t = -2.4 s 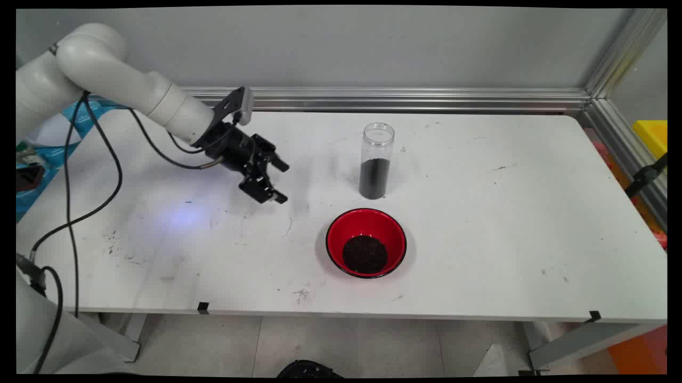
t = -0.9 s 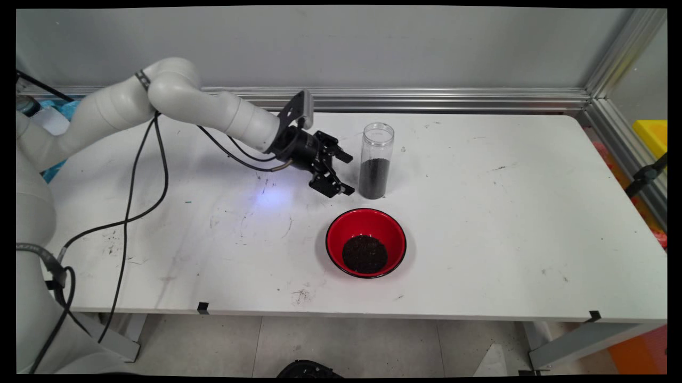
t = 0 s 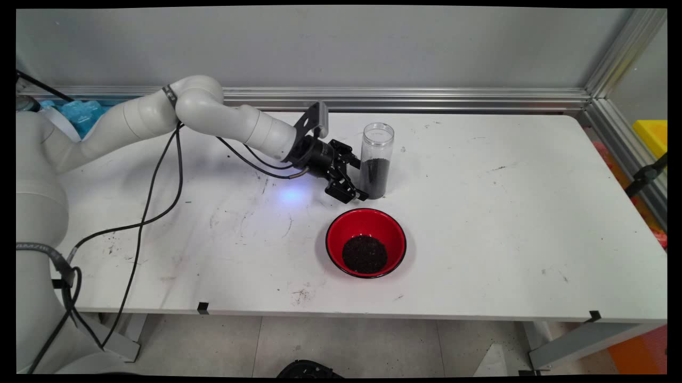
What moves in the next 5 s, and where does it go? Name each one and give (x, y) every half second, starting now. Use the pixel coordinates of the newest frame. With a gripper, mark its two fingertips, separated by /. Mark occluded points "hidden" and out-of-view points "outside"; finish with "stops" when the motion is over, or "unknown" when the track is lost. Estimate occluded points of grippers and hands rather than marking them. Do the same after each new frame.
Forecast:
clear jar of dark grains: (375, 162) (375, 162) (376, 162) (378, 161) (376, 147) (371, 130) (366, 117) (362, 116) (358, 128) (355, 139) (358, 151)
black robot gripper: (364, 167)/(365, 197) (368, 168)/(369, 197) (372, 170)/(374, 195) (375, 170)/(377, 190) (372, 158)/(374, 179) (366, 143)/(368, 166) (362, 131)/(363, 155) (360, 125)/(358, 150) (363, 125)/(353, 152) (365, 125)/(348, 154) (373, 128)/(351, 155)

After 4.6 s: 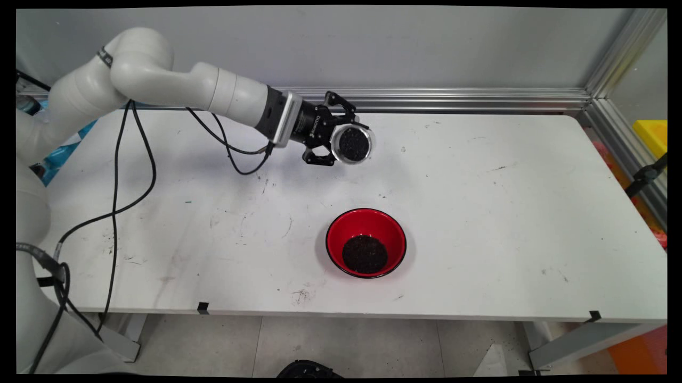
clear jar of dark grains: (354, 141) (359, 153) (365, 155) (371, 156) (377, 156) (382, 156) (386, 156) (390, 164) (393, 169) (395, 172) (396, 176)
black robot gripper: (365, 126)/(347, 154) (375, 129)/(352, 155) (383, 127)/(361, 151) (391, 126)/(369, 146) (398, 124)/(377, 141) (404, 123)/(385, 138) (410, 122)/(393, 135) (413, 129)/(399, 141) (417, 134)/(405, 144) (419, 138)/(408, 148) (420, 142)/(409, 153)

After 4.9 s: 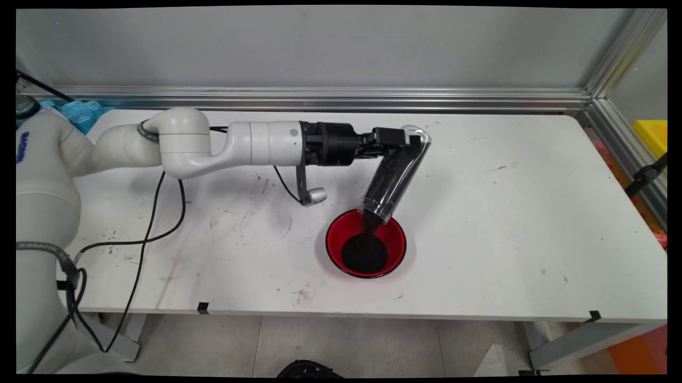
clear jar of dark grains: (396, 174) (394, 180) (390, 182) (388, 188) (389, 189) (389, 186) (390, 177) (390, 152) (383, 140) (374, 132) (364, 123)
black robot gripper: (420, 140)/(409, 151) (418, 146)/(408, 157) (413, 149)/(401, 162) (410, 155)/(394, 170) (408, 157)/(388, 177) (406, 156)/(383, 181) (403, 152)/(382, 180) (397, 143)/(385, 172) (385, 141)/(378, 168) (371, 139)/(369, 165) (358, 138)/(359, 163)

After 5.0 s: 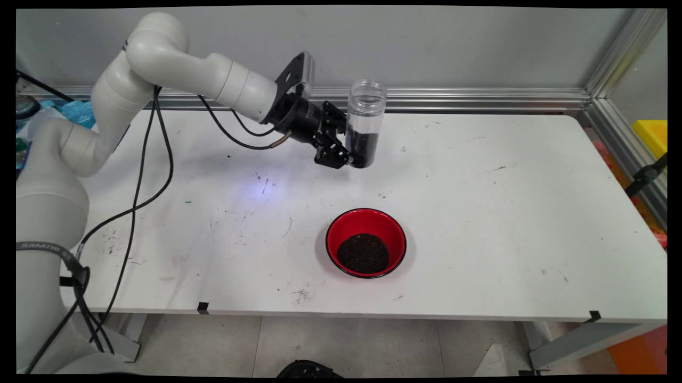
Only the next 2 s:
clear jar of dark grains: (364, 123) (358, 132) (357, 139) (362, 146) (364, 152)
black robot gripper: (358, 138)/(359, 163) (354, 146)/(355, 170) (354, 152)/(356, 176) (360, 159)/(361, 182) (363, 164)/(364, 186)

